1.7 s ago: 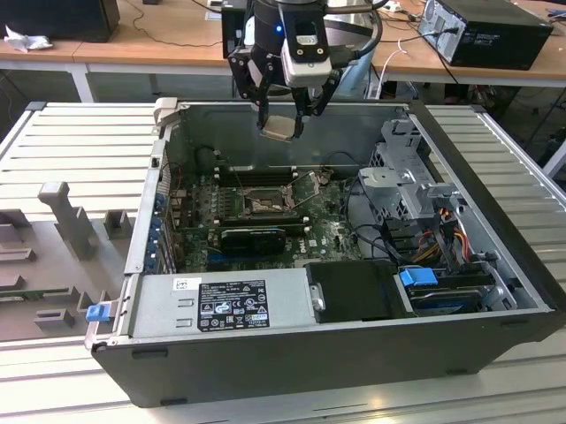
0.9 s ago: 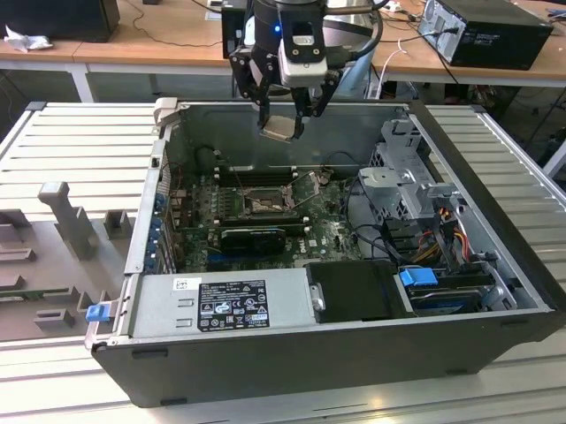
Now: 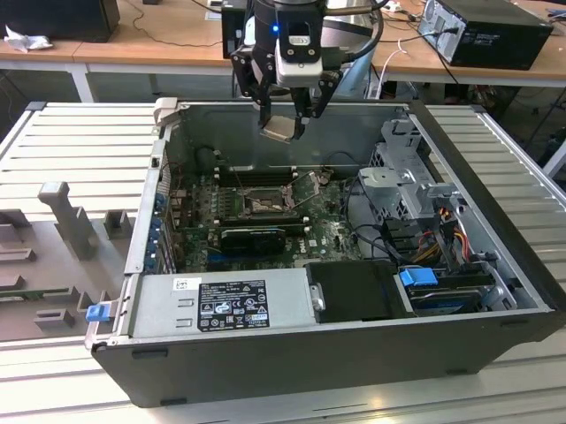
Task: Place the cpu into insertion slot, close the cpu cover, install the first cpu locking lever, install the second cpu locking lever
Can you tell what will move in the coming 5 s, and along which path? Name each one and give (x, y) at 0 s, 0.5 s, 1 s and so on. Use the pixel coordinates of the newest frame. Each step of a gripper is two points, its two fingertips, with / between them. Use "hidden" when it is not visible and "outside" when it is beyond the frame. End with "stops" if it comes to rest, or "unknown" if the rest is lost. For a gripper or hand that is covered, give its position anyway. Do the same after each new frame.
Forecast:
gripper: (297, 138)/(268, 128) (297, 138)/(268, 128) (297, 139)/(269, 128) (297, 141)/(272, 129) (297, 143)/(273, 129) (297, 144)/(273, 130) (295, 147)/(272, 133) (295, 148)/(273, 133) stops

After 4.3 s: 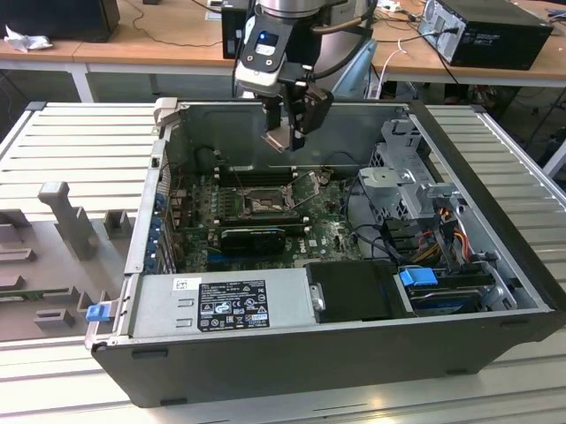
gripper: (295, 150)/(275, 134) (295, 151)/(277, 135) (294, 152)/(278, 135) (294, 154)/(280, 136) (293, 154)/(281, 136) (293, 155)/(281, 136) (293, 155)/(282, 137) stops

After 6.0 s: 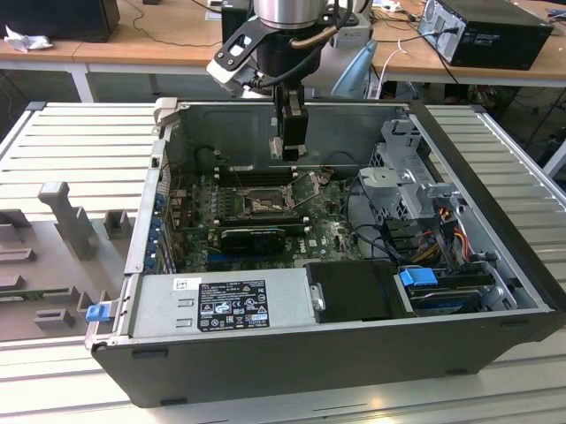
silver CPU chip: (287, 148) (287, 151) (287, 155) (287, 159) (286, 162) (285, 166) (284, 171) (284, 174) (283, 178) (282, 180) (281, 183)
gripper: (290, 162)/(286, 143) (290, 166)/(286, 146) (290, 169)/(285, 150) (289, 174)/(285, 154) (288, 180)/(284, 160) (286, 183)/(283, 164) (286, 185)/(282, 166) (285, 190)/(281, 170) (285, 192)/(281, 172) stops

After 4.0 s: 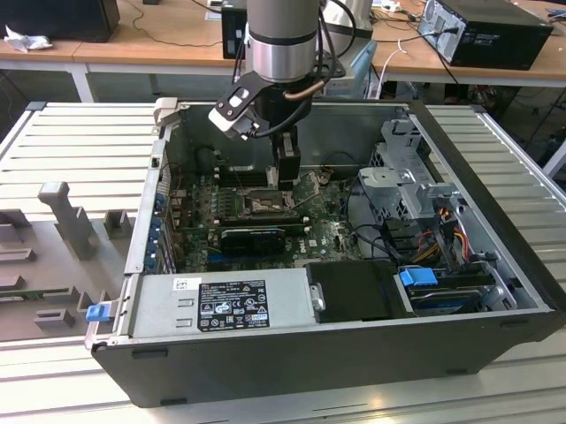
silver CPU chip: (283, 178) (282, 180) (281, 183) (280, 186) (278, 189) (277, 193) (276, 193) (276, 193) (274, 193) (271, 193) (267, 193)
gripper: (285, 192)/(281, 172) (285, 195)/(281, 175) (284, 196)/(281, 177) (284, 199)/(280, 180) (278, 204)/(275, 184) (277, 206)/(273, 187) (276, 207)/(273, 187) (276, 208)/(273, 188) (274, 205)/(271, 186) (271, 207)/(268, 188) (266, 208)/(264, 189)

